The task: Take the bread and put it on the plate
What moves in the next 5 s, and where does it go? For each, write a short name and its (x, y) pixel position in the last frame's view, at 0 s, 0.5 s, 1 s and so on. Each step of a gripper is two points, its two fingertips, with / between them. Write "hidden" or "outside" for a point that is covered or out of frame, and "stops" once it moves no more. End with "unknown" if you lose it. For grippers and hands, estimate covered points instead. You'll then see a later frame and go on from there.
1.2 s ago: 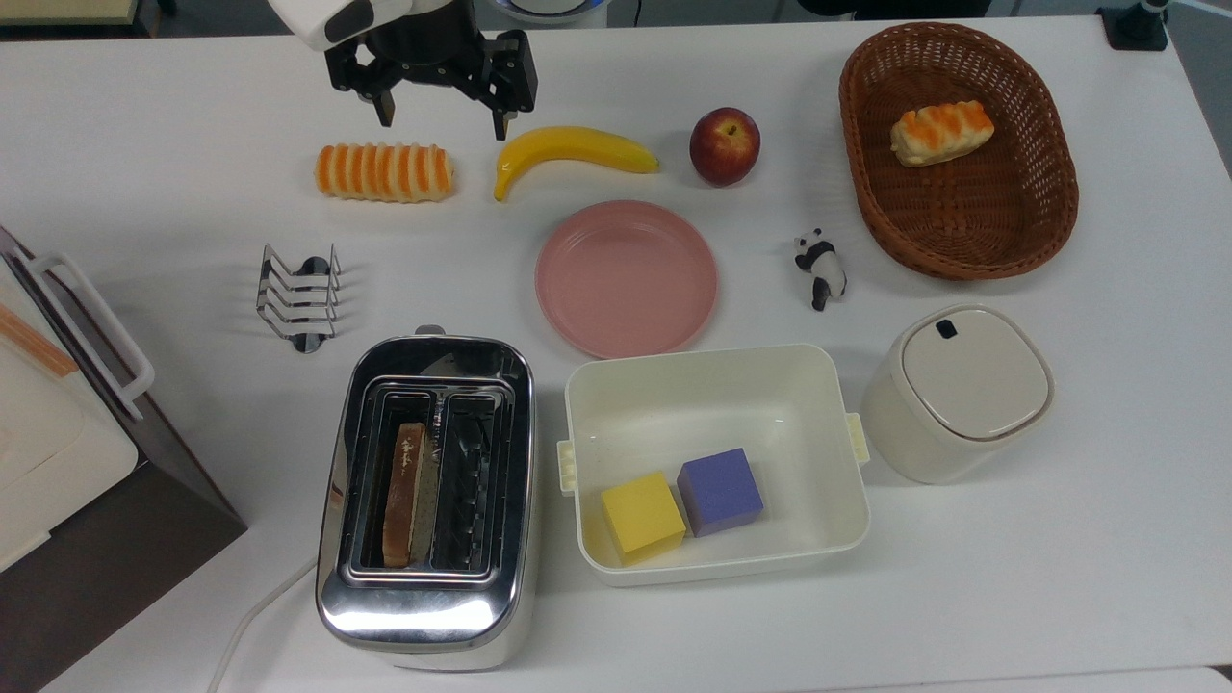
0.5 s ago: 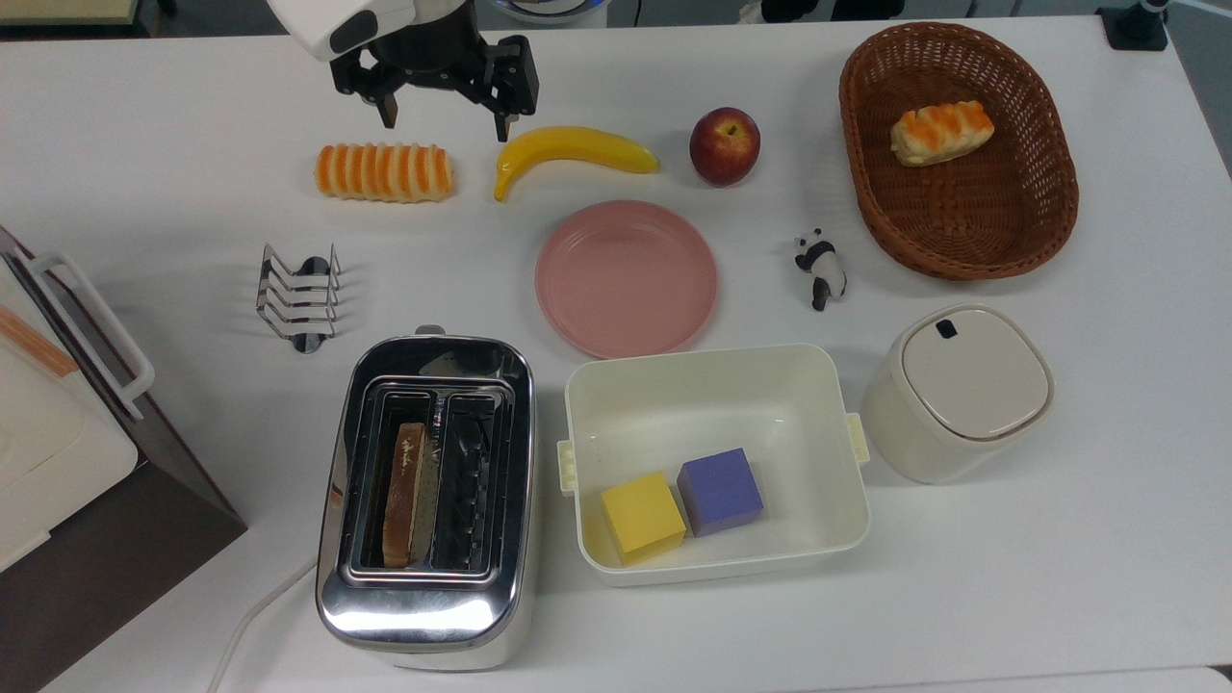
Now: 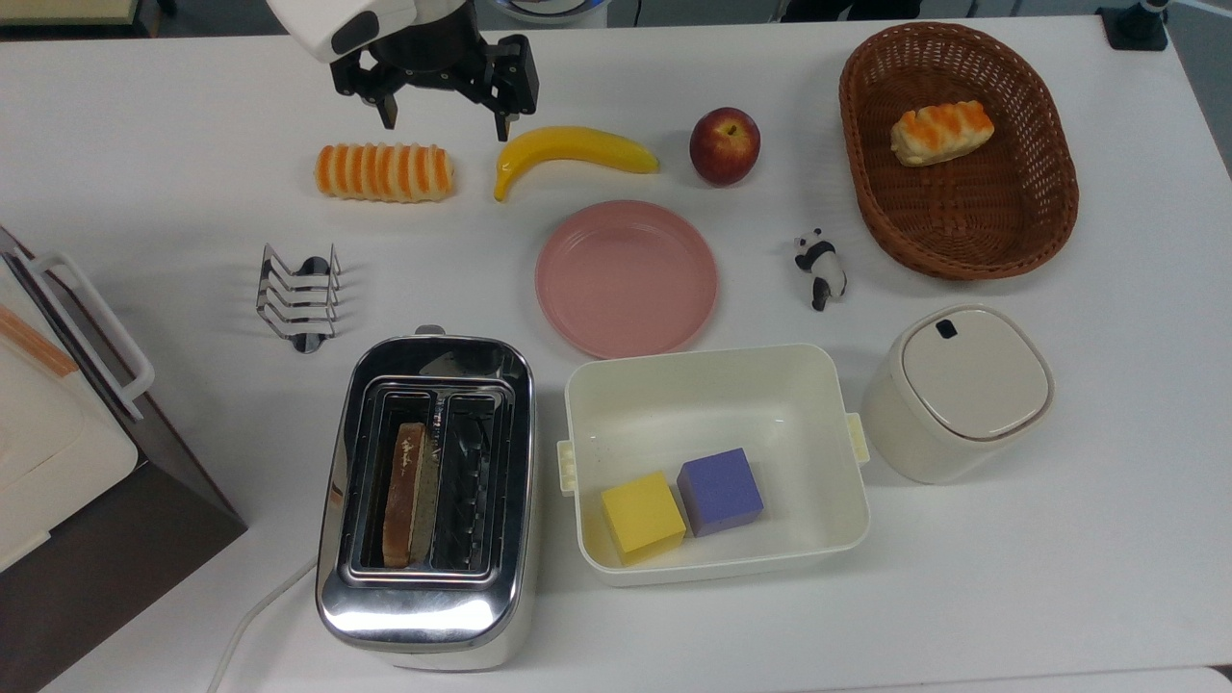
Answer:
slice of brown bread: (414, 493) (414, 493) (414, 493) (414, 493) (414, 493) (414, 493) (414, 493) (414, 493) (404, 493) (390, 491) (368, 478)
gripper: (397, 121)/(500, 133) (396, 123)/(499, 134) (395, 127)/(499, 138) (393, 148)/(497, 160) (387, 217)/(492, 230) (339, 295)/(445, 314) (338, 363)/(443, 383) (345, 401)/(442, 422) (374, 427)/(415, 439) (395, 436)/(402, 438) (376, 404)/(383, 407)

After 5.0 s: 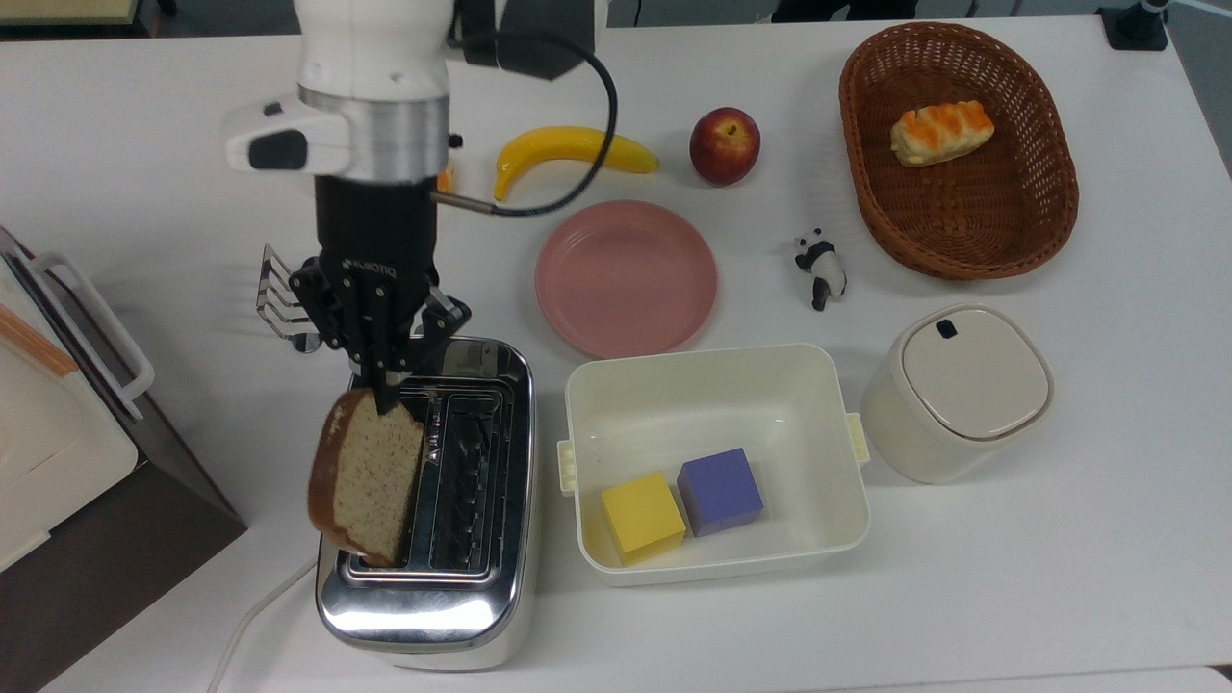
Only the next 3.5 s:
slice of brown bread: (368, 477) (330, 374) (435, 260) (529, 195) (608, 217) (660, 261) (628, 279) (620, 283)
gripper: (376, 404)/(383, 406) (337, 301)/(342, 303) (425, 177)/(431, 178) (493, 136)/(498, 135) (590, 187)/(595, 187) (634, 231)/(645, 229) (588, 234)/(664, 228) (520, 193)/(614, 189)

